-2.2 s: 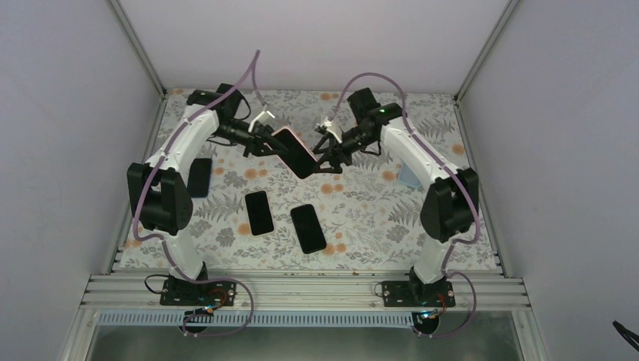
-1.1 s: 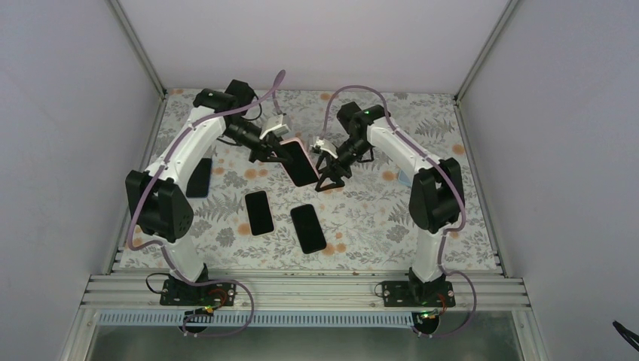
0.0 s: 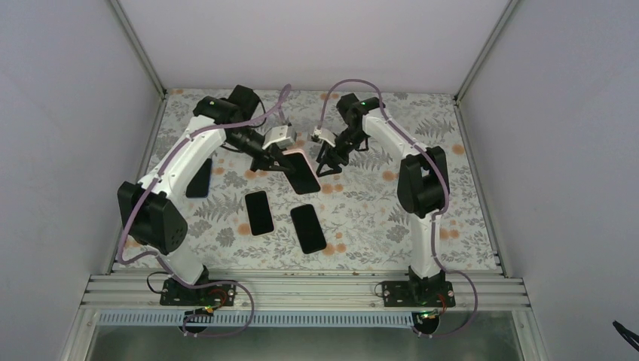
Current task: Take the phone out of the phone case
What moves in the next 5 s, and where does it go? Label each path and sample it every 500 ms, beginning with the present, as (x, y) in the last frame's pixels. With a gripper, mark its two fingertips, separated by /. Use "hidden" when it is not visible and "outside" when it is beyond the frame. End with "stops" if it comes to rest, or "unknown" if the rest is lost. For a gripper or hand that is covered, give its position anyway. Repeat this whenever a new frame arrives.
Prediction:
pink phone case: (301, 173) (303, 176) (303, 174) (303, 173) (302, 173) (302, 174) (302, 175) (302, 175) (301, 173) (298, 167) (295, 158)
black phone: (301, 173) (303, 176) (303, 175) (303, 173) (302, 173) (302, 174) (302, 175) (302, 175) (301, 173) (298, 168) (295, 159)
robot's right gripper: (318, 175)/(320, 161) (327, 186)/(328, 170) (323, 189)/(324, 170) (320, 186)/(322, 168) (321, 185)/(323, 168) (321, 181)/(324, 164) (325, 192)/(327, 174) (324, 193)/(326, 175) (323, 190)/(326, 174) (319, 178)/(327, 163) (317, 170)/(327, 155)

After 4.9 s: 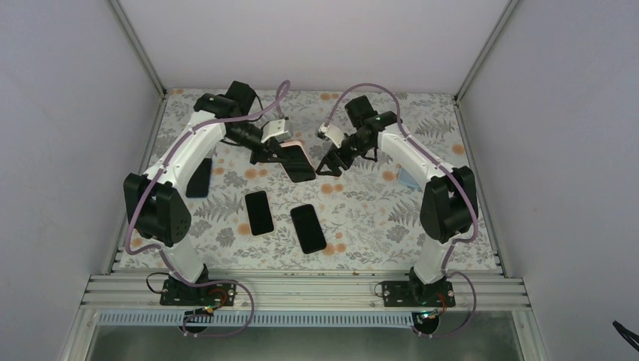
pink phone case: (297, 162) (291, 149) (286, 131) (284, 122) (287, 118) (336, 74) (365, 30) (352, 34) (349, 36) (344, 37) (341, 37)
black phone: (297, 163) (291, 150) (286, 132) (284, 123) (287, 119) (336, 74) (363, 30) (351, 34) (348, 36) (343, 37) (339, 37)
robot's left gripper: (293, 160)/(293, 162) (289, 143)/(289, 145) (281, 125)/(281, 127) (280, 117)/(279, 118) (282, 109)/(280, 117) (263, 63)/(277, 105) (304, 71)/(325, 103) (319, 38)/(346, 69) (324, 47)/(350, 76) (320, 44)/(347, 71) (315, 45)/(338, 60)
robot's right gripper: (317, 171)/(327, 157) (305, 166)/(314, 150) (299, 146)/(308, 127) (294, 131)/(298, 118) (296, 126)/(296, 125) (349, 83)/(349, 82) (369, 41)/(371, 41) (355, 47)/(356, 47) (352, 50)/(353, 50) (347, 51)/(349, 51) (342, 52)/(344, 52)

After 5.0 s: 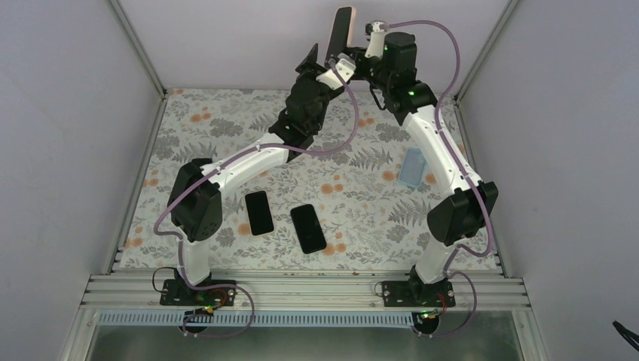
pink phone case: (341, 37) (349, 38) (357, 39) (345, 60) (360, 107) (361, 152) (361, 162) stops
black phone: (339, 37) (346, 38) (353, 40) (326, 55) (278, 83) (262, 129) (261, 141) stops
robot's left gripper: (315, 45)/(338, 59) (316, 51)/(334, 59) (338, 55)/(339, 56) (322, 76)/(323, 77) (255, 86)/(257, 87) (245, 145)/(246, 147) (248, 139)/(249, 143) (260, 142)/(266, 170) (282, 154)/(288, 172) (304, 183)/(304, 183) (306, 192)/(306, 192)
robot's right gripper: (342, 52)/(344, 52) (340, 58)/(341, 58) (346, 61)/(347, 60) (335, 81)/(337, 80) (376, 117)/(378, 116) (368, 169)/(370, 168) (373, 164)/(385, 162) (381, 145)/(407, 136) (338, 225)/(339, 224) (323, 266)/(323, 265) (316, 254)/(316, 254)

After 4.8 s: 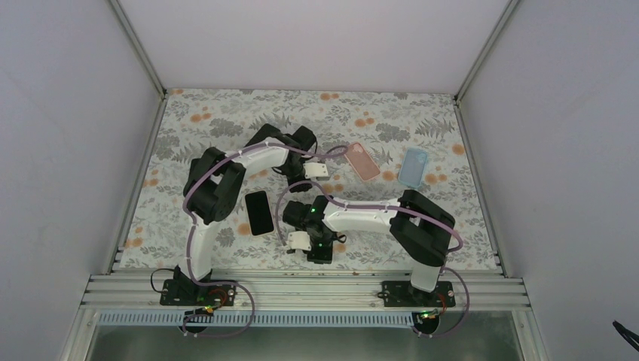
robot's left gripper: (306, 190)/(306, 190) (310, 195)/(310, 195) (325, 201)/(325, 201) (335, 208)/(335, 209) (338, 172)/(338, 194) (268, 103)/(284, 128) (211, 107)/(237, 128) (207, 124)/(232, 143) (210, 126)/(235, 144) (213, 132)/(237, 150) (218, 133)/(241, 151)
robot's right gripper: (319, 261)/(319, 260) (309, 251)/(309, 251) (292, 241)/(292, 240) (281, 220)/(281, 219) (288, 236)/(291, 205) (313, 230)/(307, 196) (322, 213)/(315, 186) (320, 214)/(313, 188) (322, 217)/(316, 192) (325, 219)/(320, 193) (326, 214)/(323, 193)

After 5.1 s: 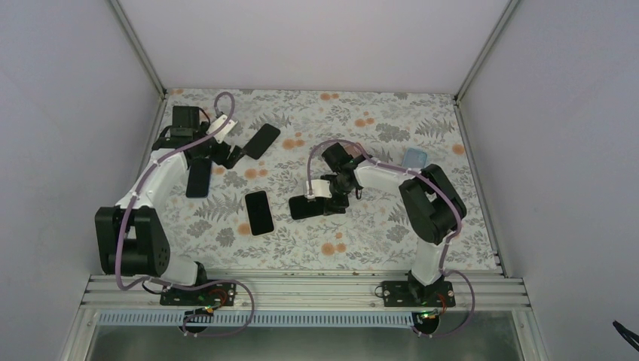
black phone in dark magenta case: (313, 205) (308, 161) (300, 144) (299, 148) (301, 156) (302, 159) (303, 161) (303, 161) (307, 167) stops
robot's left gripper: (222, 135)/(245, 152) (263, 142)/(273, 153) (287, 149)/(293, 156) (288, 146)/(289, 146) (286, 155)/(286, 157) (288, 161)/(288, 163) (291, 160)/(291, 162) (291, 159)/(291, 161) (292, 167)/(292, 169) stops
robot's right gripper: (326, 213)/(323, 191) (317, 173)/(322, 150) (310, 158)/(317, 134) (308, 158)/(315, 133) (340, 154)/(348, 126) (336, 165)/(336, 140) (335, 164)/(335, 142) (334, 158)/(336, 139) (333, 154)/(337, 137) (338, 161)/(343, 139) (340, 174)/(344, 151)

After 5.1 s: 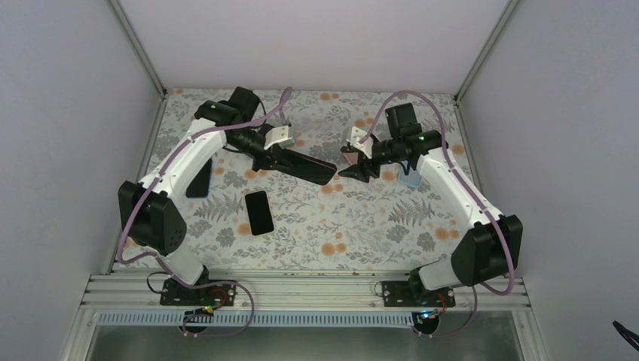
black phone in dark magenta case: (308, 168) (307, 167) (307, 171) (309, 185) (292, 191) (284, 181) (308, 135) (338, 55) (339, 48) (336, 50) (333, 52)
robot's left gripper: (294, 166)/(294, 168) (294, 165)/(294, 168) (296, 171)/(296, 173) (298, 181)/(298, 183) (282, 185)/(282, 187) (284, 155)/(286, 166) (268, 63)/(284, 103) (304, 76)/(322, 110) (316, 66)/(338, 96) (311, 63)/(336, 90) (307, 62)/(332, 86)
robot's right gripper: (340, 173)/(343, 151) (338, 169)/(342, 147) (334, 169)/(339, 150) (317, 182)/(317, 160) (300, 195)/(296, 186) (296, 189)/(295, 188) (323, 139)/(323, 138) (347, 63)/(348, 63) (344, 64)/(345, 64) (342, 68)/(343, 68) (339, 69)/(339, 69)

